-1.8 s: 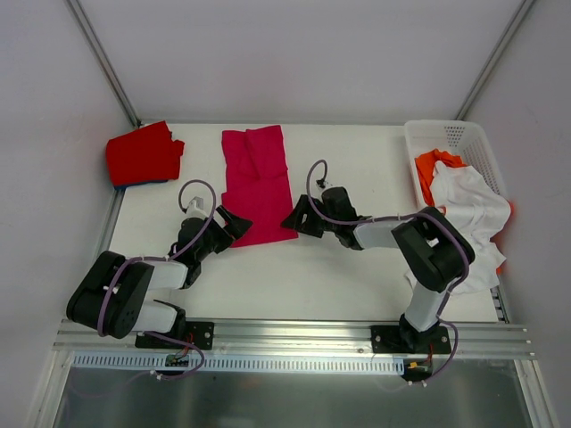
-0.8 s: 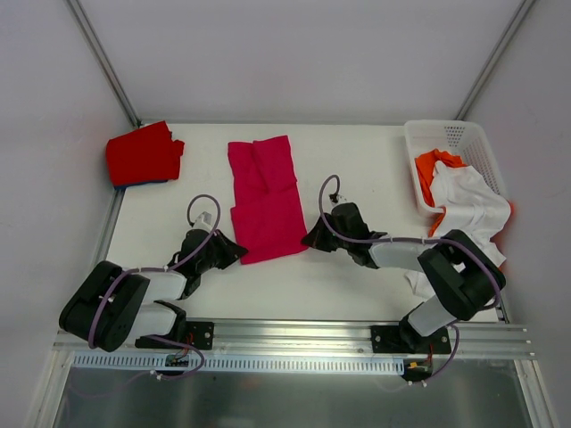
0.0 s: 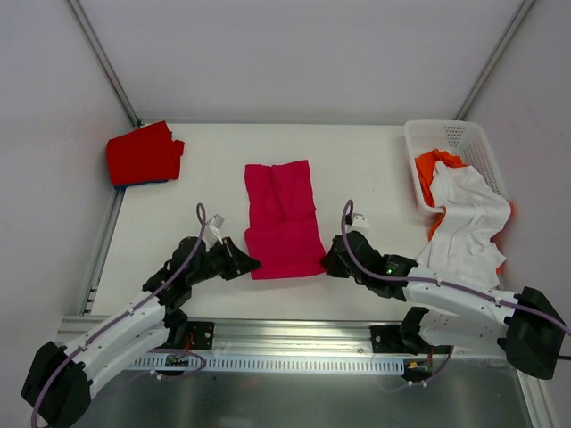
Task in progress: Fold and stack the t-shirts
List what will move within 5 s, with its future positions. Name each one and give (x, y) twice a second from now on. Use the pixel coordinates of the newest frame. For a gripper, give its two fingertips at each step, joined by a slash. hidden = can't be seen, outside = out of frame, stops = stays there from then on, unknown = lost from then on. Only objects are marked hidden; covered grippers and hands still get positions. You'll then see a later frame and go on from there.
magenta t-shirt: (283, 222) (277, 210) (278, 199) (281, 190) (279, 183) (274, 179) stops
robot's left gripper: (259, 262)/(260, 262) (256, 239)/(257, 238) (251, 202)/(252, 201) (259, 183)/(260, 182) (250, 165)/(251, 165) (222, 178)/(237, 160) (210, 175)/(226, 156) (214, 201)/(231, 183) (214, 202)/(231, 185) (213, 200)/(230, 183) (234, 168)/(252, 159)
robot's right gripper: (323, 261)/(323, 261) (312, 233)/(312, 233) (304, 189)/(304, 189) (305, 167)/(305, 167) (287, 145)/(287, 145) (277, 150)/(304, 152) (305, 127)/(336, 132) (283, 160)/(283, 160) (269, 151)/(269, 151) (266, 132)/(286, 138) (304, 113)/(331, 116)

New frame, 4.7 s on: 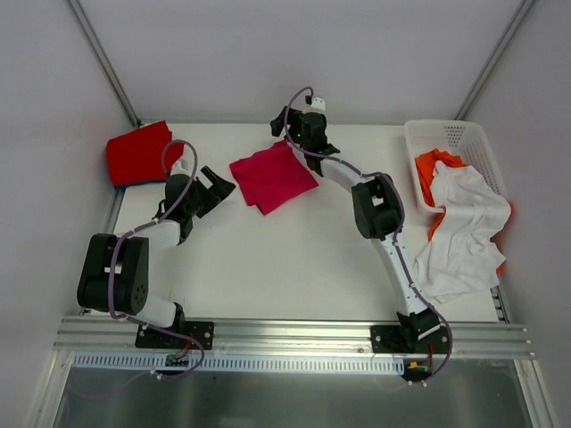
magenta t-shirt: (273, 177) (273, 177) (273, 177) (273, 177) (272, 177) (263, 173) (254, 169) (234, 164) (224, 161) stops
robot's left gripper: (215, 200)/(233, 184) (256, 141)/(273, 136) (284, 165)/(293, 157) (293, 154)/(299, 150) (300, 179)/(307, 173) (297, 175)/(304, 168) (272, 166)/(285, 159) (242, 154)/(255, 147) (215, 139)/(235, 133) (193, 146)/(216, 136) (179, 140)/(205, 128)
robot's right gripper: (272, 123)/(294, 128) (324, 133)/(351, 137) (341, 181)/(369, 187) (340, 185)/(367, 191) (339, 188)/(367, 194) (341, 187)/(369, 194) (341, 189)/(369, 196) (339, 188)/(367, 195) (334, 189)/(361, 195) (334, 190)/(361, 197) (344, 188)/(372, 195)

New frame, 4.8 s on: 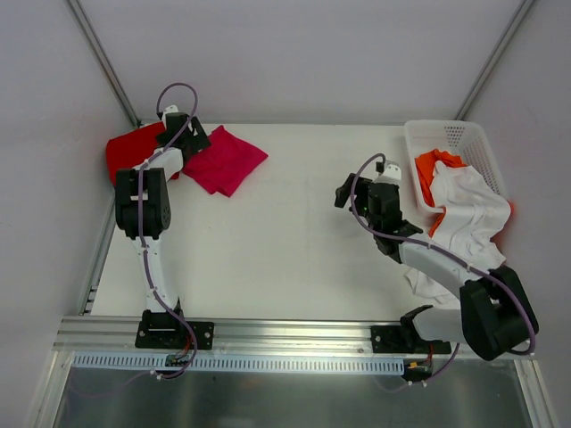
magenta t-shirt: (224, 161) (224, 161) (224, 161) (224, 161) (229, 155) (233, 148) (235, 151) (235, 157) (234, 162) (234, 161) (247, 167)
robot's left gripper: (181, 153)/(205, 141) (184, 121)/(214, 107) (192, 208)/(214, 188) (209, 204)/(223, 180) (222, 186)/(228, 161) (240, 168)/(246, 147) (258, 157)/(258, 157) (267, 172)/(268, 171) (228, 153)/(228, 153) (226, 151)/(226, 150) (236, 187)/(243, 181)
robot's right gripper: (338, 190)/(365, 196) (351, 194)/(379, 201) (361, 209)/(388, 216) (368, 218)/(396, 225) (367, 221)/(396, 228) (368, 221)/(397, 229) (369, 220)/(398, 227) (366, 218)/(394, 226) (365, 218)/(393, 225) (360, 218)/(387, 224) (353, 220)/(379, 226)

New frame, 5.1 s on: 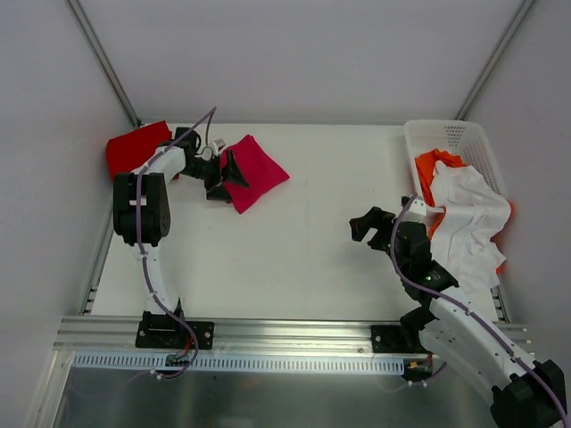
magenta t-shirt: (244, 173) (244, 173) (244, 173) (244, 173) (244, 173) (253, 172) (255, 164) (235, 151) (206, 154) (179, 152) (155, 151)
robot's left gripper: (235, 198)/(250, 185) (211, 204)/(239, 195) (188, 222)/(211, 204) (202, 198)/(216, 177) (206, 188)/(220, 167) (230, 175)/(236, 166) (235, 161)/(236, 161) (211, 138)/(212, 138) (190, 133)/(191, 133) (159, 128)/(160, 128) (131, 134)/(132, 134)
robot's right gripper: (351, 220)/(378, 226) (307, 172)/(330, 176) (311, 180)/(329, 189) (319, 195)/(337, 202) (326, 196)/(344, 204) (342, 194)/(359, 204) (344, 195)/(360, 206) (341, 198)/(355, 209) (340, 197)/(350, 209) stops

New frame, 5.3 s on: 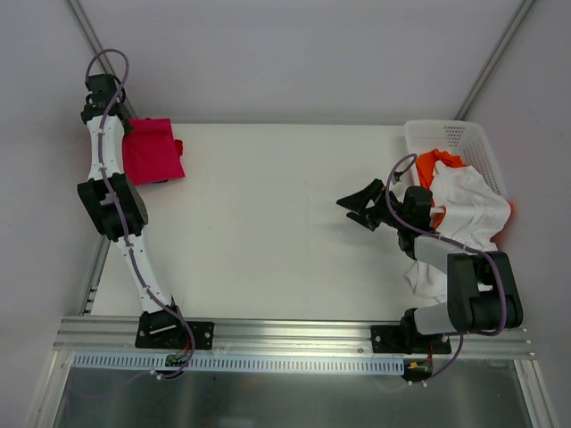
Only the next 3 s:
robot's left gripper: (118, 137)/(119, 136) (92, 151)/(120, 140) (106, 149)/(132, 136) (114, 123)/(144, 110) (160, 174)/(194, 163) (206, 202)/(229, 205) (196, 205)/(222, 200)
robot's right gripper: (338, 200)/(347, 213) (337, 201)/(347, 213) (335, 204)/(344, 217) (332, 207)/(342, 221) (316, 214)/(339, 215) (330, 216)/(363, 211) (360, 241)/(394, 235)

